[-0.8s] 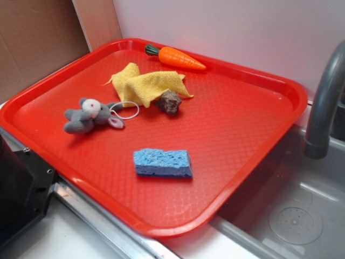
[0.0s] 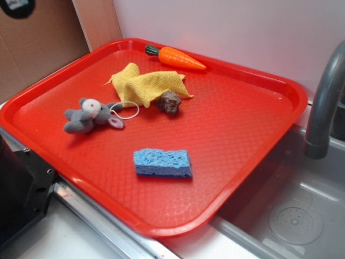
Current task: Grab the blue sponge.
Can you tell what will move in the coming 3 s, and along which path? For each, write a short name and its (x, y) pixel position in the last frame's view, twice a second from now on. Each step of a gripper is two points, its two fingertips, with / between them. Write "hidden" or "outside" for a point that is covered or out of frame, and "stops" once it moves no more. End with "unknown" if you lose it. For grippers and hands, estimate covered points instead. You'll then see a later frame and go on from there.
blue sponge: (163, 163) (163, 163) (163, 163) (163, 163) (164, 165) (163, 165) (140, 96)
robot's right gripper: outside/(37, 11) (97, 17)/(94, 41) (135, 64)/(136, 96) (148, 109)/(159, 145) (169, 147)/(175, 184) (178, 162)/(182, 186) (148, 105)/(161, 123)

